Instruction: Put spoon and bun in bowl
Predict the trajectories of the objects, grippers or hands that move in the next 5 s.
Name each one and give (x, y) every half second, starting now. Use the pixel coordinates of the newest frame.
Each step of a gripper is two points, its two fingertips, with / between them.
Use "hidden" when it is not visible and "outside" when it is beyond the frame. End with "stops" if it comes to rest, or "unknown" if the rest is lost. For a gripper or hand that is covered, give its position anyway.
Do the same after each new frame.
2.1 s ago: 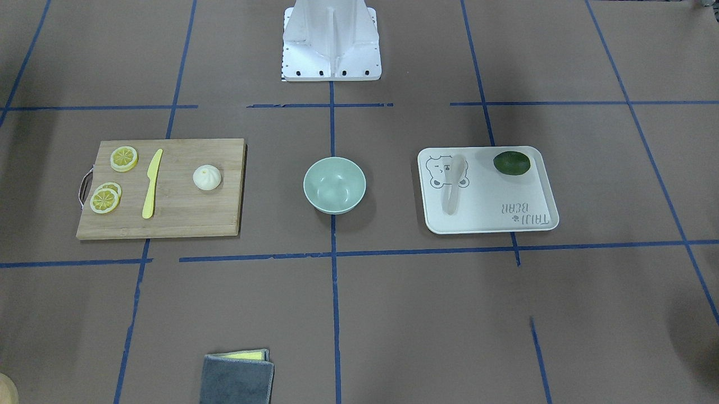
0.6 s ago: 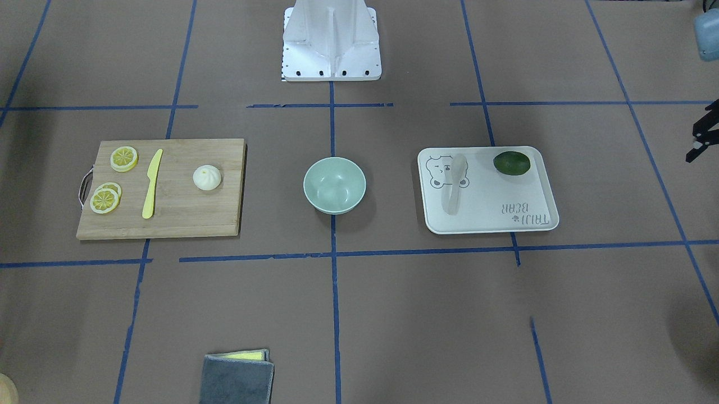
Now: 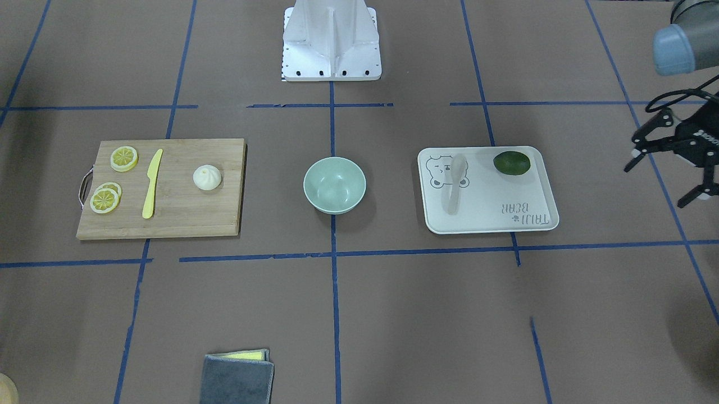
white spoon: (455, 183) (455, 183) (455, 183) (455, 183) (455, 183) (454, 183) (452, 183) (414, 192) (374, 202) (354, 199) (345, 198)
robot's left gripper: (623, 206)/(577, 174) (524, 193)/(485, 170) (484, 195)/(448, 183) (475, 197)/(443, 186) (467, 196)/(444, 188) (456, 194)/(447, 191) (443, 190)/(437, 188) (414, 195)/(407, 195) (375, 203)/(369, 205) (350, 200)/(344, 202) (357, 191)/(333, 197)

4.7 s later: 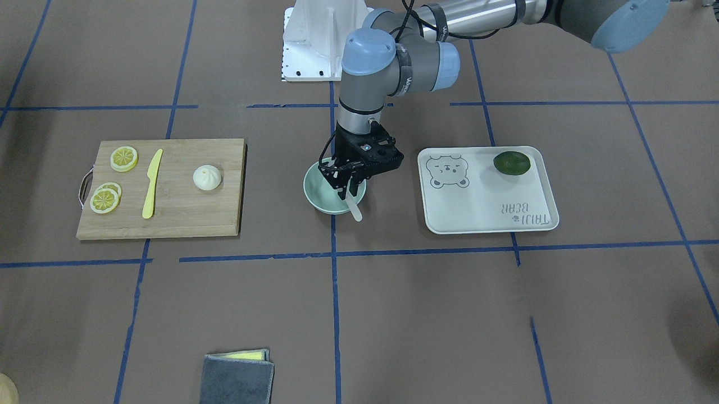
round white bun: (207, 177) (207, 177) (207, 177) (207, 177) (207, 177) (207, 177) (207, 177) (207, 177) (215, 176) (239, 173) (267, 173)
robot's left gripper: (349, 198)/(341, 200) (369, 186)/(335, 191) (431, 182)/(388, 173) (555, 199)/(506, 187) (701, 202)/(648, 191) outside outside stops
robot's right gripper: outside outside outside (12, 178)/outside (156, 180)/(108, 194) (212, 178)/(167, 187) (225, 175)/(183, 182) (226, 173)/(191, 179) (216, 177)/(202, 180) (229, 176)/(226, 176) (295, 166)/(292, 166)

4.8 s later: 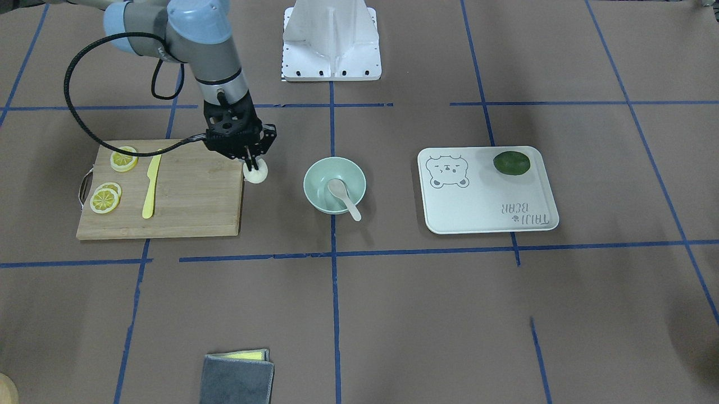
round white bun: (255, 171) (289, 176) (323, 182) (330, 182) stops
robot's right gripper: (271, 167)/(267, 167) (328, 171)/(325, 171) (331, 176)/(328, 176) (344, 174)/(314, 177) (277, 191)/(231, 200) (104, 214)/(46, 231) outside outside outside stops

